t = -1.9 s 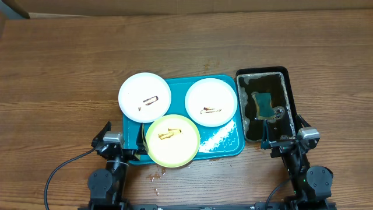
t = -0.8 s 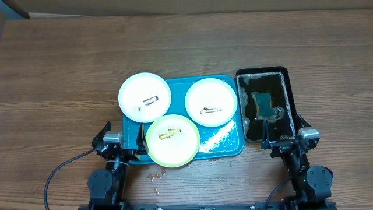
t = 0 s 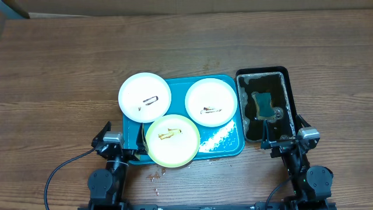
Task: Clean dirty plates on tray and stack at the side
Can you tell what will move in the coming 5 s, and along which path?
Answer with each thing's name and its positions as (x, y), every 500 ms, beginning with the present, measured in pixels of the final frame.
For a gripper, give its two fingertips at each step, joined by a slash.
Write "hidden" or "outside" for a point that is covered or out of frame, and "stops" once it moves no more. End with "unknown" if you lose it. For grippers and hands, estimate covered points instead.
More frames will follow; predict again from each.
robot's right gripper: (265, 121)/(296, 116) (265, 121)/(296, 116) (265, 121)/(296, 116) (265, 121)/(296, 116) (265, 121)/(296, 116) (265, 121)/(296, 116) (265, 121)/(296, 116) (265, 121)/(296, 116) (268, 122)/(300, 117) (271, 119)/(305, 114) (267, 98)/(298, 98)

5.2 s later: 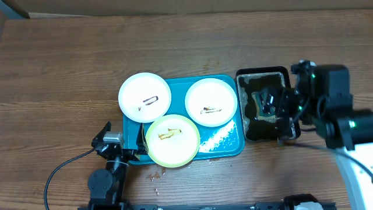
robot's right gripper: (259, 96)/(289, 98) (254, 95)/(282, 97) (250, 103)/(277, 109) (269, 92)/(299, 101) (289, 90)/(319, 103) (277, 90)/(305, 98) (260, 92)/(285, 94) (260, 96)/(276, 99) (260, 94)/(284, 99) (263, 99)/(289, 105) (247, 108)/(272, 108)

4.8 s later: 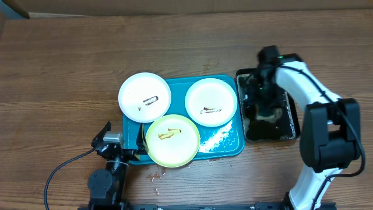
robot's right gripper: (244, 107)/(270, 107) (253, 108)/(275, 109) (252, 104)/(271, 105) (252, 99)/(265, 100) (253, 99)/(263, 99) (249, 104)/(269, 106) (249, 111)/(272, 114) (254, 111)/(268, 113) (254, 110)/(266, 112) (247, 108)/(273, 111) (248, 107)/(271, 111)

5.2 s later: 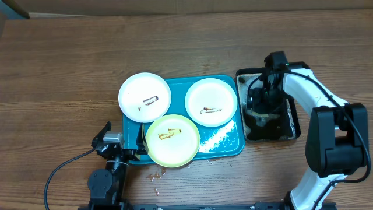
green and yellow sponge: (262, 105) (261, 105) (260, 105) (260, 105) (259, 106) (260, 104) (262, 98) (265, 92) stops
robot's left gripper: (111, 123)/(141, 124) (111, 123)/(141, 124) (111, 123)/(141, 124) (111, 123)/(141, 124) (111, 123)/(141, 124) (111, 123)/(141, 124) (111, 123)/(141, 124) (111, 123)/(141, 124) (111, 123)/(141, 124) (119, 124)/(149, 129) (113, 107)/(145, 109)
robot's right gripper: (248, 109)/(270, 112) (255, 114)/(262, 115) (246, 109)/(270, 112) (249, 104)/(265, 106) (256, 106)/(257, 106) (256, 108)/(257, 108) (259, 98)/(259, 98) (265, 85)/(265, 85) (265, 89)/(266, 89) stops

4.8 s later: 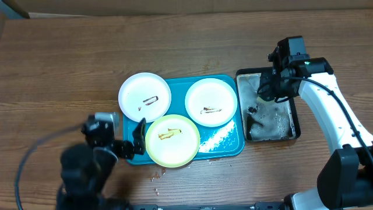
green and yellow sponge: (266, 90) (266, 92) (266, 93) (266, 94) (267, 96) (267, 97) (267, 98) (267, 99) (267, 100) stops
robot's left gripper: (111, 115)/(144, 119) (121, 95)/(152, 98) (126, 98)/(155, 101) (144, 101)/(171, 105) (156, 97)/(177, 100) (176, 87)/(197, 94) (180, 95)/(197, 100) (183, 99)/(197, 102) (186, 101)/(195, 103) (186, 101)/(187, 101) (186, 100)/(186, 100)
robot's right gripper: (265, 91)/(266, 91) (266, 92)/(266, 92) (266, 93)/(266, 93) (266, 95)/(266, 95) (265, 95)/(266, 95) (266, 97)/(266, 97) (266, 98)/(266, 98) (266, 99)/(266, 99) stops

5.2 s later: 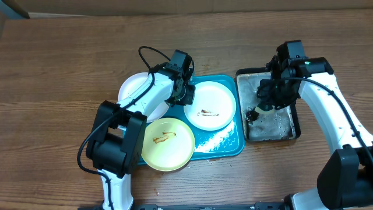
green and yellow sponge: (265, 102) (246, 110) (219, 105) (214, 108) (210, 110) (204, 112) (195, 112) (194, 110) (202, 108) (212, 106) (221, 104)
robot's right gripper: (263, 101)/(263, 101) (242, 109)/(243, 109) (215, 105)/(215, 104) (207, 100)/(207, 100) (207, 111)/(207, 111) (197, 105)/(197, 105) (191, 111)/(191, 111) (193, 109)/(194, 109) (204, 105)/(205, 105) (211, 101)/(211, 101) (226, 102)/(226, 102)

